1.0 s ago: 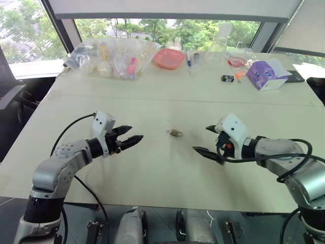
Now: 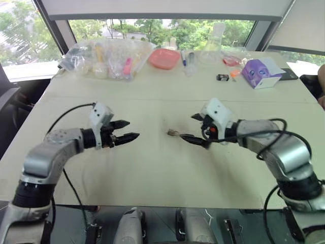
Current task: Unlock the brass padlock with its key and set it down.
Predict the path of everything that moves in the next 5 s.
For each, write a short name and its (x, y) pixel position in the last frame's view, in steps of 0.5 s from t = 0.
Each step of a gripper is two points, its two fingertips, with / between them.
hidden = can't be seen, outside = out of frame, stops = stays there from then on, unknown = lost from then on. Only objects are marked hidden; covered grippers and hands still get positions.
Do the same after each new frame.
brass padlock: (174, 133) (174, 133) (173, 132) (167, 106) (165, 101) (164, 99) (164, 99) (165, 98) stops
small silver key: (166, 131) (166, 131) (166, 129) (158, 106) (156, 100) (155, 99) (155, 99) (156, 98) (155, 97) (156, 97) (158, 97)
left gripper: (130, 123)/(140, 134) (127, 124)/(135, 137) (129, 126)/(137, 139) (143, 108)/(150, 116) (153, 97)/(154, 100) (155, 98)/(157, 101) (156, 98)/(158, 101) (158, 97)/(159, 100) (152, 94)/(154, 99) (157, 96)/(158, 97) (160, 95)/(160, 97)
right gripper: (190, 116)/(179, 135) (179, 124)/(171, 140) (171, 128)/(169, 133) (166, 102)/(164, 108) (165, 96)/(163, 104) (163, 94)/(162, 103) (164, 94)/(162, 102) (165, 93)/(163, 101) stops

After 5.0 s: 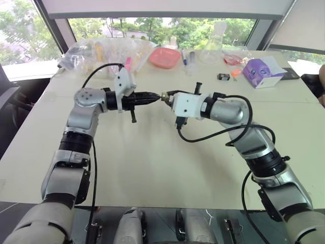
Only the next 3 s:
brass padlock: (167, 97) (163, 98) (163, 96) (164, 94) (165, 93) (165, 97) (178, 116)
left gripper: (160, 95)/(160, 97) (155, 89)/(159, 97) (165, 93)/(166, 96) (164, 91)/(165, 95) (164, 90)/(166, 94) (164, 93)/(166, 97) (177, 113)/(179, 115)
right gripper: (167, 92)/(165, 101) (163, 93)/(162, 101) (164, 90)/(162, 102) (171, 82)/(163, 105) (188, 73)/(170, 94) (190, 77)/(172, 98) (202, 117)/(188, 138)

